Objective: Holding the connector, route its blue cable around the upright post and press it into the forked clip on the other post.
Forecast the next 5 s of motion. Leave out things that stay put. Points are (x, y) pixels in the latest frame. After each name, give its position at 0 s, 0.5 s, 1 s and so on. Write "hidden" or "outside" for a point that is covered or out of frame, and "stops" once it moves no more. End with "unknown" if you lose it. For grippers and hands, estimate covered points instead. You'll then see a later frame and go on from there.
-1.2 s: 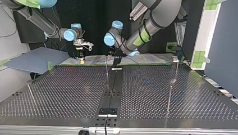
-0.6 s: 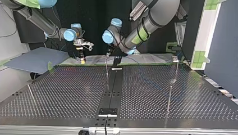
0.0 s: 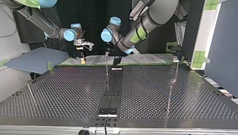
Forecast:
robot's left gripper: (108, 54) (110, 54) (108, 55) (110, 54) (109, 55) (110, 54) (111, 53) (115, 50) (116, 44) (119, 39) (123, 37)

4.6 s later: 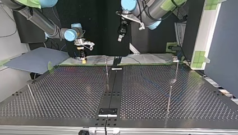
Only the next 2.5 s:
robot's left gripper: (120, 39) (124, 36) (129, 32) (129, 34) stops
robot's right gripper: (84, 61) (85, 60) (86, 60) (86, 60) (82, 61) (78, 65)

